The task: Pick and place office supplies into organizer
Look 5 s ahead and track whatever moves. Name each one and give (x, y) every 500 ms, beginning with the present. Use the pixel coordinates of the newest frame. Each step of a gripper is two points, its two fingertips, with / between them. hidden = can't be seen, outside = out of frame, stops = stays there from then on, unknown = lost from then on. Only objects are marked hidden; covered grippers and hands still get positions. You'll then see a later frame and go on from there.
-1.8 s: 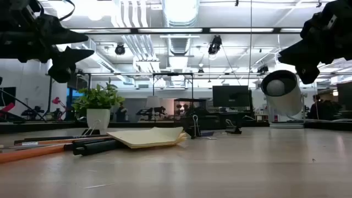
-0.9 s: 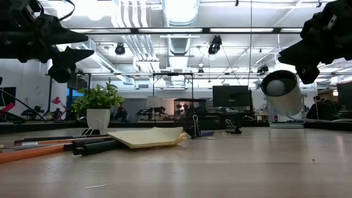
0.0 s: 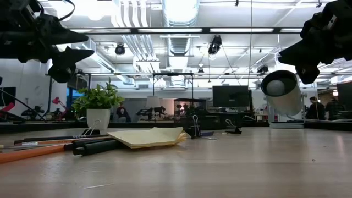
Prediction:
robot's left gripper: (91, 57)/(87, 46) (91, 57)/(87, 46) (91, 57)/(87, 46) (91, 57)/(87, 46) (95, 53)/(92, 42) (87, 14)/(83, 1) (81, 13)/(78, 1) (85, 18)/(84, 7) (88, 40)/(91, 32) (87, 41)/(90, 33) (86, 43)/(89, 34)
robot's right gripper: (279, 56)/(277, 60) (279, 56)/(277, 60) (276, 53)/(275, 57) (270, 38)/(270, 42) (264, 26)/(264, 31) (263, 27)/(263, 32) (245, 40)/(246, 44) (253, 96)/(255, 94) (231, 106)/(232, 100) (223, 118)/(230, 114) (232, 124)/(237, 119)

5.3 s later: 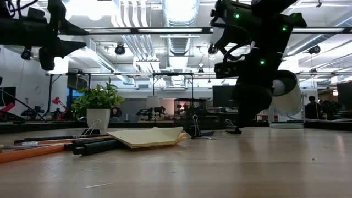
small black binder clip: (233, 130) (233, 130) (233, 130) (233, 130) (233, 130) (233, 130) (233, 130) (233, 130) (233, 130) (231, 128) (211, 113)
robot's left gripper: (86, 43)/(89, 35) (85, 40)/(88, 31) (86, 41)/(88, 32) (81, 31)/(82, 20) (78, 28)/(79, 17) (84, 37)/(86, 28) (87, 49)/(92, 43) stops
robot's right gripper: (240, 128)/(242, 121) (232, 126)/(240, 123) (220, 121)/(229, 120) (225, 114)/(233, 113) (224, 110)/(233, 108) (227, 116)/(232, 111) (224, 115)/(231, 111) (224, 125)/(232, 121) (224, 126)/(229, 124) (230, 130)/(231, 129) (214, 119)/(214, 119)

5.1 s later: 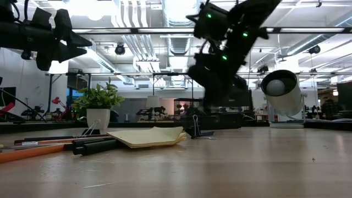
robot's right gripper: (203, 108)/(203, 108) (198, 109)/(198, 109) (194, 117)/(195, 117) (195, 106)/(197, 104) (194, 95)/(192, 92) (197, 106)/(195, 103) (198, 112)/(198, 111) (189, 105)/(189, 105) (184, 103)/(184, 103) (179, 92)/(178, 89) (209, 80)/(196, 81)

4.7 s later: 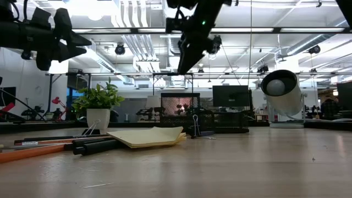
black binder clip with silver handles: (194, 130) (194, 130) (194, 130) (195, 130) (188, 103) hidden hidden hidden hidden hidden hidden
robot's right gripper: (180, 75)/(179, 74) (199, 91)/(185, 91) (201, 127)/(190, 124) (199, 124)/(199, 124) (183, 84)/(183, 84) (188, 104)/(188, 104) (201, 109)/(193, 107) (210, 131)/(198, 129) (209, 140)/(200, 138) (198, 108)/(197, 107) (177, 104)/(177, 104)

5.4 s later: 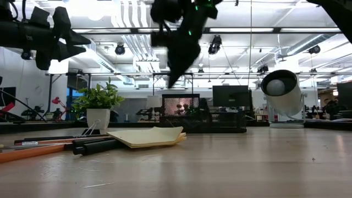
black binder clip with silver handles: (91, 131) (91, 131) (91, 131) (91, 131) (91, 131) (89, 131) (116, 105) (169, 86) hidden hidden hidden
robot's left gripper: (85, 49)/(90, 43) (93, 68)/(93, 58) (83, 79)/(72, 71) (105, 110)/(96, 107) (105, 124)/(97, 121) (97, 127)/(92, 124) (126, 96)/(126, 96) (172, 78)/(172, 78) (171, 109)/(171, 109) (161, 93)/(161, 93) (89, 106)/(82, 102)
robot's right gripper: (167, 89)/(166, 89) (137, 69)/(142, 75) (203, 34)/(206, 39) (255, 49)/(257, 52) (266, 61)/(268, 64) (267, 63)/(269, 66) (264, 61)/(266, 64) (258, 56)/(261, 58) (258, 56)/(261, 58) (258, 57)/(261, 59) (250, 59)/(253, 61)

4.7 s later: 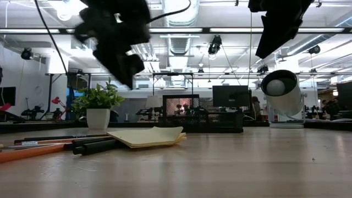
yellow sticky note pad: (147, 137) (147, 137) (147, 137) (149, 137) (152, 137) (155, 138) (161, 139) (162, 139) (162, 139) (143, 142) (135, 132)
black click pen: (105, 147) (105, 147) (105, 147) (105, 147) (106, 146) (107, 146) (111, 147) (111, 147) (111, 147) (78, 152) (73, 152)
black marker: (95, 142) (95, 142) (95, 142) (95, 142) (97, 142) (98, 142) (99, 142) (99, 142) (99, 142) (93, 143) (83, 145)
robot's left gripper: (132, 90)/(125, 86) (74, 101)/(66, 96) (33, 127)/(27, 123) (64, 117)/(57, 113) (112, 123)/(105, 122) (124, 118)/(119, 115) (135, 111)/(131, 107) (134, 125)/(131, 121) (145, 122)/(143, 119) (148, 120)/(148, 117) (125, 114)/(124, 113)
robot's right gripper: (256, 57)/(259, 59) (249, 64)/(252, 65) (222, 77)/(224, 80) (176, 86)/(182, 103) (171, 105)/(183, 115) (184, 123)/(196, 132) (186, 135)/(196, 144) (170, 132)/(180, 140) (174, 140)/(181, 145) (168, 155)/(168, 155) (155, 111)/(155, 111)

